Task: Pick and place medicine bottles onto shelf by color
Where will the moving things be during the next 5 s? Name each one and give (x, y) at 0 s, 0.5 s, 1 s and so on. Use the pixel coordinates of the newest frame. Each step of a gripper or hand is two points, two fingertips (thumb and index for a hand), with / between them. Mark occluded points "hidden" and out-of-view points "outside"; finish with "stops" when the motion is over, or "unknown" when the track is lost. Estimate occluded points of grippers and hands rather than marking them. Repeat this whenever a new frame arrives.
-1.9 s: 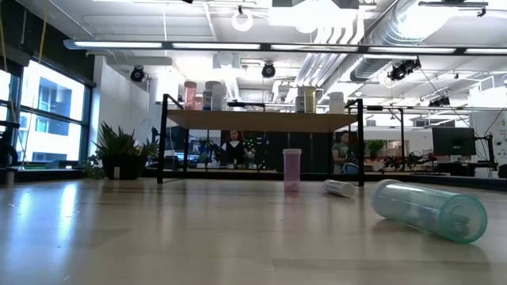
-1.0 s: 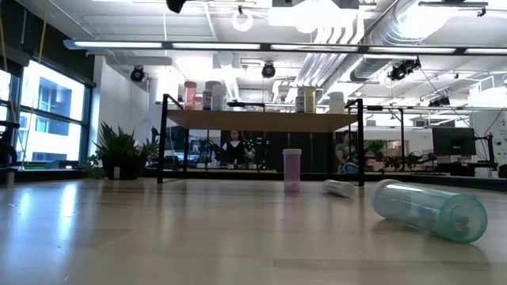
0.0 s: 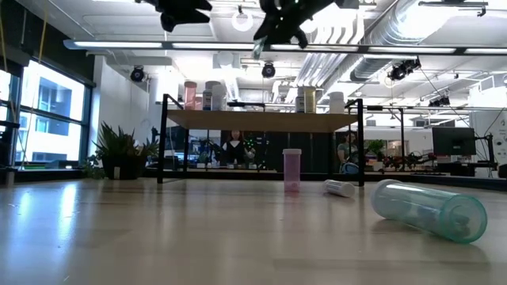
small teal pill bottle: (259, 48) (261, 53) (257, 78) (250, 98) (252, 107) stops
robot's left gripper: (210, 19)/(212, 9) (202, 30)/(205, 22) (200, 34)/(202, 27) stops
robot's right gripper: (254, 39)/(259, 43) (256, 47)/(262, 50) (252, 72)/(258, 75) (245, 92)/(251, 95) (247, 102)/(253, 104) (250, 105)/(257, 107) (248, 105)/(258, 108) (247, 104)/(256, 106) (247, 90)/(257, 93) (251, 73)/(261, 76) (261, 63)/(271, 65)

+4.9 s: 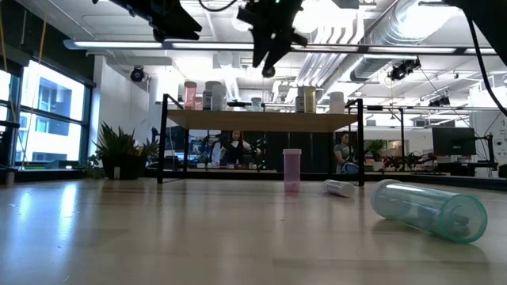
robot's left gripper: (198, 37)/(201, 30) (200, 35)/(203, 27) (204, 30)/(205, 22) (205, 28)/(206, 19) stops
robot's right gripper: (255, 67)/(265, 70) (290, 54)/(299, 54) (317, 43)/(326, 42) (372, 41)/(383, 46) (431, 55)/(443, 62) outside outside outside outside outside (498, 72)/(495, 86)

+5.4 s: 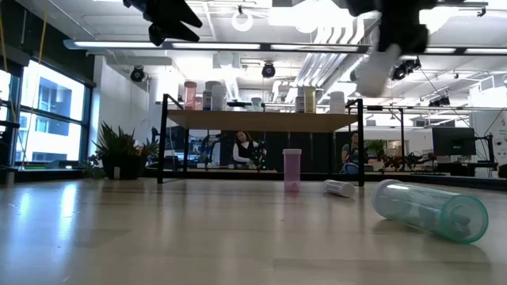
white medicine bottle: (378, 70) (318, 44) (304, 31) (294, 28) (289, 41) (284, 66) (287, 83) (290, 91) (291, 96) (288, 98) (287, 98)
robot's left gripper: (199, 40)/(202, 27) (198, 43)/(201, 34) (202, 60)/(206, 55) stops
robot's right gripper: (382, 55)/(384, 67) (320, 33)/(326, 43) (309, 23)/(315, 31) (293, 15)/(299, 22) (290, 31)/(297, 36) (285, 58)/(291, 62) (284, 80)/(290, 83) (292, 87)/(296, 90) (290, 85)/(293, 88) (285, 90)/(289, 92) (288, 91)/(293, 93)

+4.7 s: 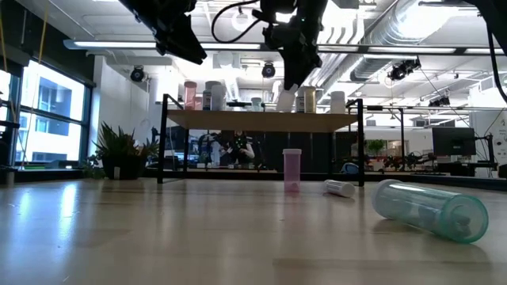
human hand on the left: outside (502, 123)/(497, 124) (464, 149)/(455, 152) (440, 136)/(435, 141) (384, 95)/(377, 89) (379, 86)/(371, 83) (388, 85)/(379, 89) outside outside outside outside
human hand on the right: outside outside (474, 97)/(464, 93) (388, 22)/(364, 11) (382, 49)/(357, 32) (388, 65)/(371, 54) (398, 78)/(390, 76) outside outside outside outside
robot's left gripper: (202, 63)/(206, 58) (202, 63)/(206, 58) (202, 63)/(206, 58) (206, 57)/(209, 50) (210, 49)/(210, 40) (234, 47)/(235, 37) (258, 64)/(260, 56) (272, 91)/(275, 87) (286, 111)/(291, 107) (294, 136)/(299, 135) (295, 149)/(300, 150)
robot's right gripper: (288, 90)/(292, 92) (288, 90)/(293, 93) (284, 90)/(290, 92) (282, 90)/(289, 91) (270, 60)/(278, 64) (268, 21)/(277, 27) (276, 20)/(285, 24) stops

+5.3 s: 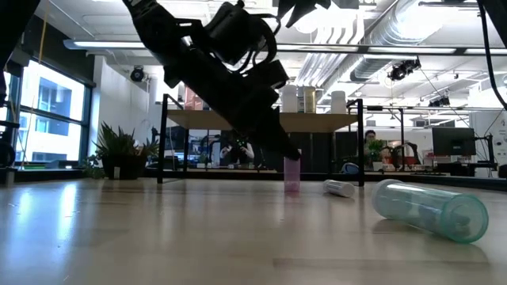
pink pill bottle: (292, 170) (292, 170) (291, 169) (284, 124) (263, 73) (249, 52) (250, 71) (255, 90) (258, 96) (261, 101) (261, 103)
robot's left gripper: (294, 156)/(300, 157) (296, 155)/(299, 156) (294, 154)/(298, 155) (285, 111)/(288, 109) (264, 50)/(268, 47) (246, 37)/(250, 35) (249, 65)/(255, 63) (251, 84)/(258, 83) (255, 82)/(261, 81) (260, 96)/(267, 96) (260, 96)/(266, 96)

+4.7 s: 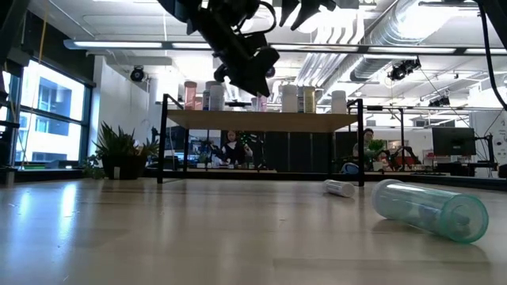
robot's left gripper: (260, 96)/(266, 96) (260, 97)/(266, 97) (257, 97)/(267, 98) (256, 92)/(266, 92) (246, 72)/(256, 70) (226, 45)/(231, 36) (189, 60)/(191, 50) (180, 70)/(185, 55) (164, 79)/(170, 63) (160, 76)/(167, 59) (160, 75)/(167, 59)
robot's right gripper: (281, 27)/(292, 30) (281, 27)/(292, 30) (281, 27)/(292, 30) (281, 27)/(292, 30) (285, 28)/(297, 32) (297, 27)/(309, 30) (312, 17)/(321, 21) (350, 26)/(361, 34) (330, 50)/(343, 63) (330, 98)/(345, 110) (307, 68)/(319, 84)

